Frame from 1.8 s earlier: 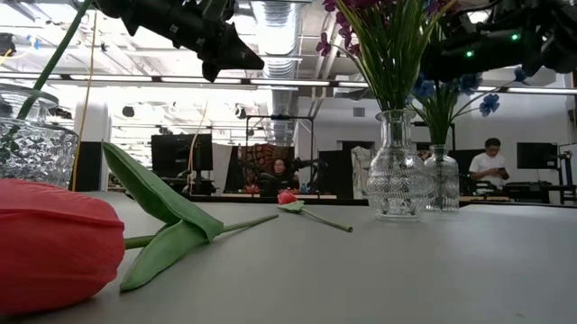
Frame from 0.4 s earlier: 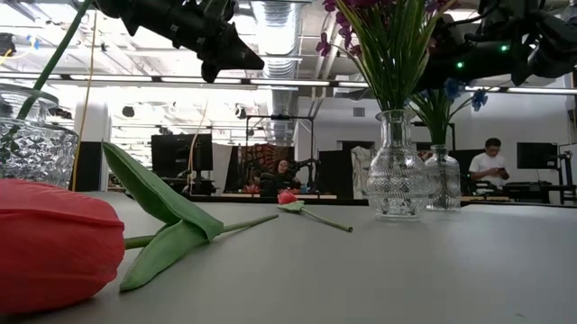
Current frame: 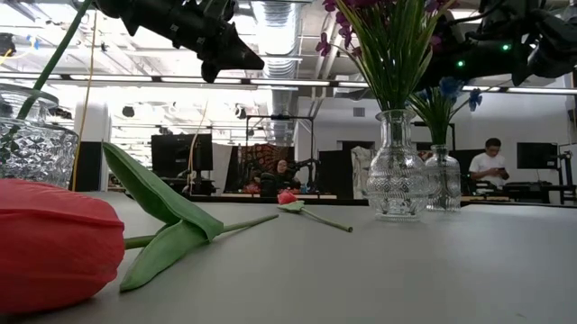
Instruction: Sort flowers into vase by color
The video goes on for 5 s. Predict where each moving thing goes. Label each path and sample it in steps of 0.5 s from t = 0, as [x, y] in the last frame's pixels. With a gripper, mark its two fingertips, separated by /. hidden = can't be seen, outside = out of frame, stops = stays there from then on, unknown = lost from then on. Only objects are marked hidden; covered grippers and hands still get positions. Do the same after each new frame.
blue flower bunch: [441, 105] [441, 107] [441, 108] [440, 109] [438, 112] [436, 116] [436, 117] [437, 115] [440, 110] [442, 107] [446, 103]
robot's right gripper: [387, 74]/[387, 74] [387, 80]/[387, 80] [386, 86]/[387, 86] [391, 89]/[391, 89] [398, 96]/[398, 96] [400, 110]/[400, 110] [399, 110]/[401, 109] [396, 106]/[402, 104] [394, 99]/[402, 98] [392, 88]/[399, 88] [398, 72]/[405, 73]

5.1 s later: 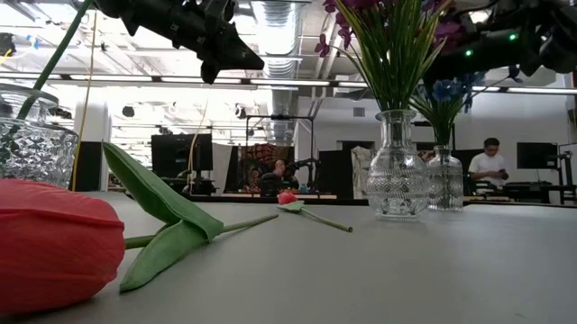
blue flower bunch: [446, 103] [448, 99] [450, 96] [451, 98] [456, 104] [462, 110] [462, 108] [463, 107] [463, 107] [463, 106] [466, 102]
small glass bottle vase: [443, 180] [443, 180] [443, 180] [445, 180] [455, 180] [465, 180] stops
robot's right gripper: [399, 70]/[406, 71] [405, 60]/[412, 61] [408, 52]/[412, 53] [415, 57]/[415, 57] [415, 78]/[415, 78] [415, 81]/[416, 81] [415, 75]/[418, 76] [414, 76]/[418, 76] [412, 78]/[425, 79] [412, 73]/[425, 74] [426, 60]/[440, 62]

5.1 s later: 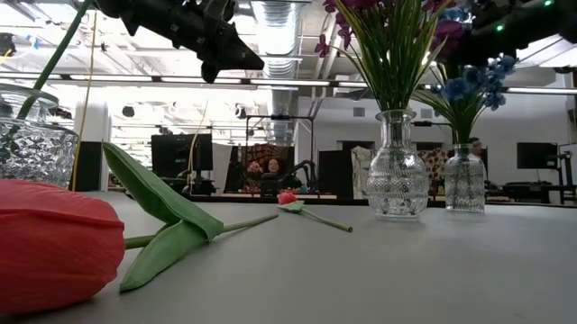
blue flower bunch: [466, 101] [468, 99] [470, 98] [474, 100] [474, 98] [476, 94] stops
robot's left gripper: [263, 67]/[263, 67] [263, 67]/[263, 67] [263, 67]/[263, 67] [263, 67]/[263, 67] [263, 67]/[263, 67] [263, 67]/[263, 67] [263, 67]/[263, 67] [264, 65]/[264, 65] [265, 70]/[267, 67] [267, 84]/[269, 80] [268, 86]/[270, 83]
robot's right gripper: [427, 59]/[441, 60] [439, 59]/[443, 60] [444, 75]/[445, 75] [446, 85]/[448, 85] [439, 74]/[451, 76] [438, 47]/[454, 52] [442, 9]/[456, 16] outside outside/[444, 5] outside outside

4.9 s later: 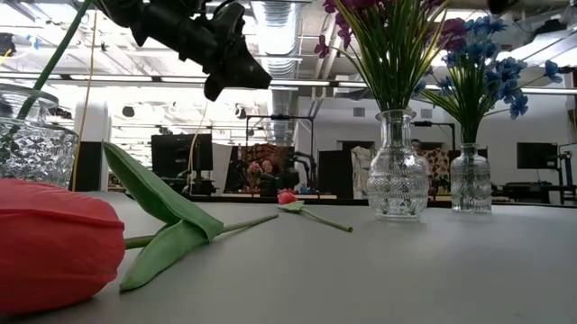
small red flower with green stem: [307, 211] [307, 211] [307, 211] [307, 211] [307, 211] [311, 211] [312, 211] [281, 208] [269, 209] [269, 167] [254, 85]
red tulip with large green leaves: [110, 232] [110, 232] [110, 232] [110, 232] [110, 232] [110, 232] [110, 232] [110, 232] [100, 232] stops
robot's left gripper: [268, 86]/[270, 82] [268, 86]/[270, 82] [268, 82]/[273, 75] [275, 123]/[287, 116] [287, 168]/[303, 160] [288, 205]/[305, 199] [291, 208]/[302, 205] [279, 211]/[282, 210] [280, 207]/[280, 207] [283, 151]/[283, 151] [261, 66]/[261, 66]
robot's right gripper: outside outside [477, 20]/[476, 21] [471, 33]/[471, 33] [473, 39]/[472, 40] [473, 40]/[472, 41] [473, 41]/[472, 41] [473, 41]/[472, 41] [473, 41]/[472, 41] [471, 42]/[470, 43] [463, 56]/[462, 56]

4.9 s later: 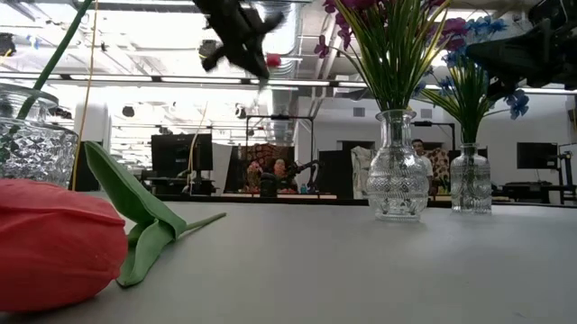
small red flower with green stem: [261, 97] [229, 34] [162, 19] [95, 18] [82, 29] [81, 33] [87, 41] [92, 47] stops
robot's left gripper: [268, 82]/[268, 82] [241, 13]/[241, 13] outside outside outside outside outside outside outside outside outside
robot's right gripper: [467, 52]/[466, 53] [457, 62]/[457, 62] [457, 64]/[457, 65] [457, 75]/[456, 75] [454, 79]/[454, 80] [452, 81]/[451, 82] [452, 81]/[451, 82] [451, 83]/[450, 84] [447, 84]/[447, 84] [444, 89]/[444, 89] [445, 93]/[444, 94]

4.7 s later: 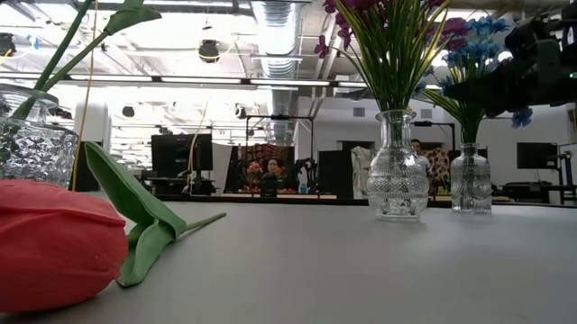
robot's left gripper: outside outside outside [196, 15]/[196, 2] [215, 20]/[214, 8] [236, 50]/[232, 39] [246, 84]/[239, 75] [246, 88]/[235, 82] [245, 98]/[230, 94] [235, 164]/[218, 159] [230, 201]/[209, 200]

